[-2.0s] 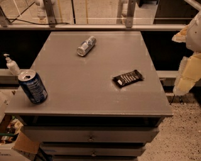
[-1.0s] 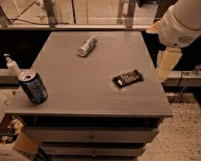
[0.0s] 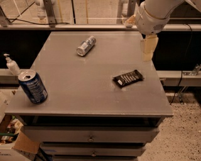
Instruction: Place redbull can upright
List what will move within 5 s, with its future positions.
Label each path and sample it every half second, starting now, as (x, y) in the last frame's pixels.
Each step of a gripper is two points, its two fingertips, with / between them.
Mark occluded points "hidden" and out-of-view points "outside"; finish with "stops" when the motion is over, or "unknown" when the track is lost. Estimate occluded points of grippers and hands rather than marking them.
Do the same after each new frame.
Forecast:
robot gripper: (146, 61)/(125, 24) (144, 58)/(119, 24) (140, 52)/(111, 23) (132, 51)/(104, 26) (125, 53)/(98, 32) (120, 57)/(90, 38) (113, 60)/(82, 41) (106, 59)/(74, 40) (104, 58)/(71, 41) (103, 57)/(70, 41) (101, 54)/(68, 40)

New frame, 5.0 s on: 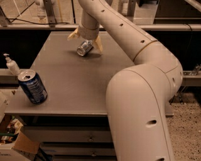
silver and blue Red Bull can: (86, 46) (87, 46) (86, 46) (88, 46) (88, 46) (88, 45) (87, 42) (88, 34) (86, 33) (90, 34) (95, 37)
robot gripper: (101, 54)/(68, 40) (103, 50)/(69, 38) (105, 47)/(70, 39) (104, 47)/(74, 42) (99, 49)/(79, 44) (95, 47)/(82, 43) (94, 45)/(82, 40) (95, 38)/(83, 32) (94, 38)/(81, 31) (97, 37)/(84, 31) (101, 36)/(88, 32)

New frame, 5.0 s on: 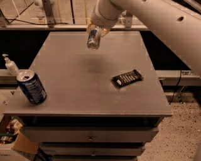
silver and blue Red Bull can: (95, 37) (98, 37) (98, 36) (97, 33) (97, 26) (100, 24) (102, 26) (100, 28) (103, 30) (106, 31) (106, 32)
robot gripper: (101, 36)/(88, 32) (103, 36)/(90, 33) (104, 35)/(90, 32) (102, 32)/(90, 30) (100, 26)/(89, 25) (102, 23)/(93, 23) (102, 24)/(95, 25) (100, 26)/(93, 29) (102, 27)/(96, 32) (104, 27)/(100, 33) (105, 27)/(100, 34)

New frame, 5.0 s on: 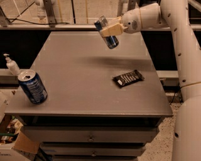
silver and blue Red Bull can: (106, 32) (109, 36) (109, 36) (109, 38) (112, 42) (115, 46) (117, 51) (118, 51) (121, 52) (123, 53) (124, 54)
robot gripper: (105, 27)/(100, 34) (107, 29)/(103, 37) (107, 29)/(103, 38) (108, 30)/(104, 39) (112, 35)/(108, 44) (115, 39)/(110, 48) (117, 43)/(112, 52) (118, 44)/(113, 53) (122, 45)/(117, 54) (127, 44)/(120, 57) (134, 39)/(121, 64)

